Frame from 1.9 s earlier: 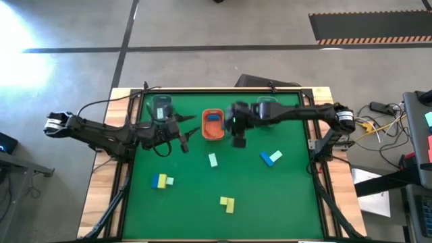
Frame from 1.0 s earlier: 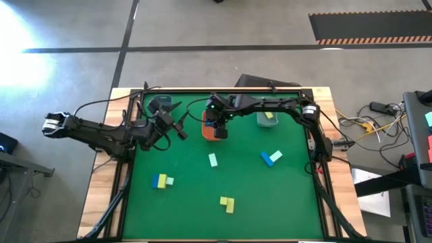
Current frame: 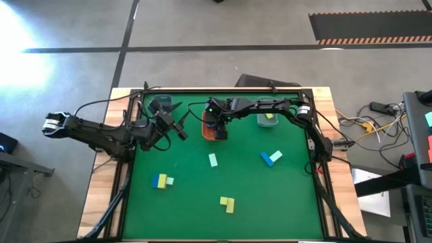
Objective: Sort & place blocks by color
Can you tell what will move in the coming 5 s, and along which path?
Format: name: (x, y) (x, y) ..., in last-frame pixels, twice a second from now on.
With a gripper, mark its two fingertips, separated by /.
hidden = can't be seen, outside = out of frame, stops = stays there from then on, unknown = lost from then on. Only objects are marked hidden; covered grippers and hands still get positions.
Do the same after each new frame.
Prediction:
robot's left gripper: (182, 102)/(189, 109) (182, 102)/(189, 109) (186, 106)/(192, 113) (200, 125)/(204, 132) (174, 171)/(176, 172) (167, 187)/(167, 187) (166, 188)/(166, 188) (162, 188)/(162, 188) (166, 185)/(166, 185) (170, 179)/(170, 179) (171, 179)/(171, 180)
robot's right gripper: (214, 128)/(214, 121) (220, 126)/(220, 118) (226, 144)/(227, 136) (233, 149)/(233, 141) (236, 146)/(235, 137) stops

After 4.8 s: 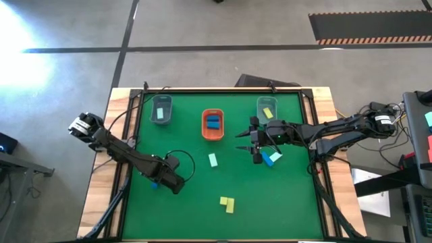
yellow block: hidden hidden hidden hidden hidden (207, 159) (213, 150) (217, 146) (217, 147) (218, 148) hidden
robot's left gripper: (171, 179)/(171, 179) (170, 177)/(170, 178) (167, 171)/(174, 175) (168, 170)/(175, 174) (173, 166)/(176, 169) (210, 155)/(211, 161) (214, 149)/(215, 155) (217, 143)/(219, 149) (218, 145)/(219, 152) (218, 143)/(219, 151) (212, 138)/(215, 151)
robot's right gripper: (236, 146)/(235, 137) (236, 146)/(235, 137) (236, 146)/(235, 137) (236, 146)/(235, 137) (236, 145)/(236, 137) (227, 156)/(225, 147) (221, 156)/(218, 145) (218, 157)/(216, 143) (217, 155)/(215, 144) (217, 153)/(216, 147) (223, 147)/(223, 142)

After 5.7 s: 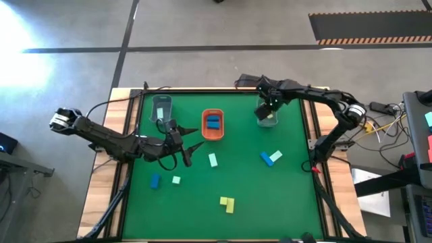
robot's left gripper: (198, 130)/(203, 141) (198, 131)/(203, 142) (194, 136)/(200, 144) (193, 136)/(199, 144) (192, 151)/(199, 156) (198, 173)/(206, 177) (178, 180)/(188, 184) (152, 184)/(163, 187) (151, 183)/(162, 186) (177, 180)/(187, 183) (177, 177)/(187, 180)
robot's right gripper: (265, 111)/(269, 109) (261, 108)/(271, 102) (246, 117)/(252, 110) (241, 124)/(246, 116) (235, 116)/(238, 107) stops

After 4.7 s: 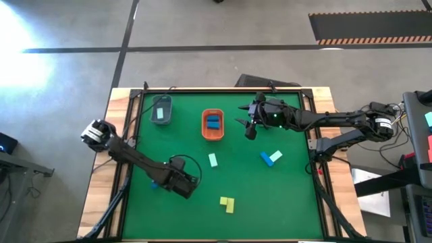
robot's left gripper: (177, 178)/(187, 181) (176, 177)/(186, 180) (175, 176)/(185, 179) (171, 184)/(181, 186) (173, 183)/(179, 185) (180, 180)/(185, 182) (186, 169)/(191, 171) (187, 168)/(191, 170) (187, 167)/(192, 169) (187, 149)/(191, 151) (174, 112)/(179, 114)

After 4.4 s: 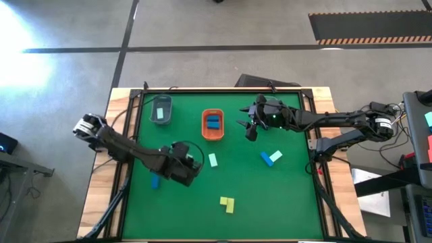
robot's left gripper: (188, 156)/(193, 158) (177, 118)/(182, 120) (159, 99)/(164, 101) (157, 101)/(162, 103) (158, 100)/(165, 102) (168, 100)/(176, 105) (187, 109)/(193, 117) (190, 113)/(196, 122) (200, 119)/(206, 128) (204, 122)/(210, 131) (204, 122)/(210, 131)
robot's right gripper: (237, 120)/(240, 110) (238, 121)/(241, 112) (238, 121)/(241, 112) (238, 121)/(241, 112) (238, 122)/(241, 113) (240, 129)/(244, 121) (240, 159)/(242, 152) (260, 156)/(267, 151) (263, 161)/(269, 154) (263, 162)/(268, 155) (261, 159)/(263, 156)

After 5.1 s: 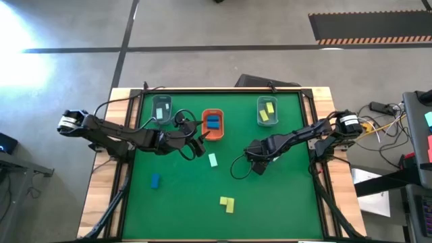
blue block: hidden hidden hidden (229, 134) (215, 115) (215, 117) stops
robot's left gripper: (204, 122)/(210, 131) (204, 122)/(210, 131) (204, 122)/(210, 131) (204, 122)/(209, 131) (202, 120)/(208, 129) (202, 120)/(208, 129) (202, 121)/(208, 129) (202, 129)/(207, 137) (198, 137)/(204, 145) (165, 173)/(171, 176) (153, 185)/(158, 189)
robot's right gripper: (261, 159)/(263, 156) (259, 159)/(261, 156) (247, 152)/(249, 149) (228, 136)/(229, 133) (215, 117)/(217, 114) (212, 120)/(214, 117) (211, 120)/(215, 115) (221, 125)/(225, 118) (235, 142)/(237, 135) (235, 143)/(236, 139) (235, 143)/(236, 139)

